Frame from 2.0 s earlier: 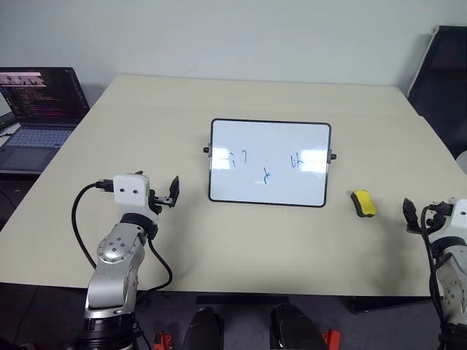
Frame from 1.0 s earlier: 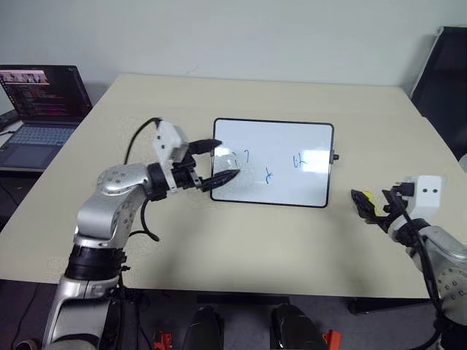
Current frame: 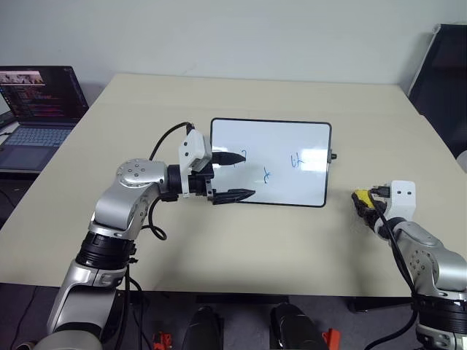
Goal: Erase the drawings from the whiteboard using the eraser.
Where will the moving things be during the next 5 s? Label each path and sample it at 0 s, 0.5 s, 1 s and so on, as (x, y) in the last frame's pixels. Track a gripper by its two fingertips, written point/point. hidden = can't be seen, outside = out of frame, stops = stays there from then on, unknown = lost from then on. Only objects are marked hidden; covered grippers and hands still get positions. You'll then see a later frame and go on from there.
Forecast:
yellow and black eraser: (363, 203) (353, 197) (333, 185) (316, 170) (305, 155) (306, 163) (305, 176) (302, 167) (304, 161) (302, 179) (301, 197)
left gripper: (246, 159)/(255, 192) (241, 156)/(253, 187) (234, 156)/(248, 185) (231, 165)/(245, 193) (229, 171)/(242, 200) (230, 172)/(242, 201) (230, 172)/(243, 201) (231, 172)/(244, 201) (227, 172)/(241, 200) (208, 174)/(225, 197) (188, 175)/(208, 195)
right gripper: (352, 194)/(374, 192) (340, 189)/(360, 188) (320, 181)/(337, 179) (307, 170)/(321, 164) (298, 158)/(310, 149) (299, 168)/(311, 157) (298, 182)/(309, 170) (296, 172)/(307, 160) (297, 165)/(309, 155) (292, 181)/(306, 173) (287, 196)/(303, 190)

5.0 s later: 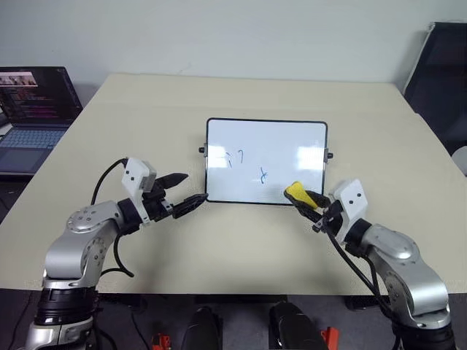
yellow and black eraser: (301, 197) (280, 187) (273, 169) (279, 168) (270, 188) (260, 187) (272, 175) (272, 178) (260, 171) (247, 163) (240, 167)
left gripper: (188, 175)/(208, 195) (192, 184)/(210, 206) (200, 183)/(217, 206) (204, 182)/(221, 206) (204, 182)/(221, 206) (203, 182)/(220, 205) (183, 172)/(205, 191) (176, 175)/(199, 192) (176, 177)/(198, 195) (178, 177)/(200, 196) (180, 177)/(202, 197)
right gripper: (287, 196)/(303, 190) (269, 187)/(283, 179) (267, 174)/(278, 163) (273, 174)/(282, 160) (266, 195)/(272, 180) (257, 194)/(264, 179) (260, 176)/(275, 167) (258, 179)/(274, 170) (248, 174)/(263, 163) (239, 168)/(250, 155) (234, 173)/(240, 159)

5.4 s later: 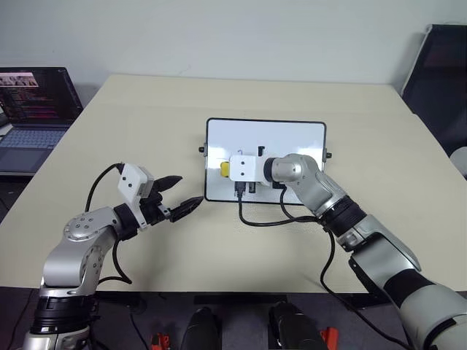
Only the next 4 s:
yellow and black eraser: (233, 170) (243, 152) (253, 148) (253, 151) (320, 153) (341, 172) (362, 191) (365, 196) (365, 197)
left gripper: (182, 177)/(204, 197) (185, 177)/(206, 197) (188, 176)/(208, 197) (190, 174)/(210, 195) (237, 159)/(251, 188) (269, 171)/(276, 204) (302, 183)/(300, 219) (288, 173)/(292, 207) (188, 166)/(214, 180)
right gripper: (231, 177)/(232, 163) (240, 159)/(244, 144) (250, 155)/(254, 139) (249, 157)/(252, 143) (309, 152)/(326, 147) (330, 168)/(347, 164) (351, 184)/(369, 181) (351, 180)/(380, 180) (347, 194)/(381, 193)

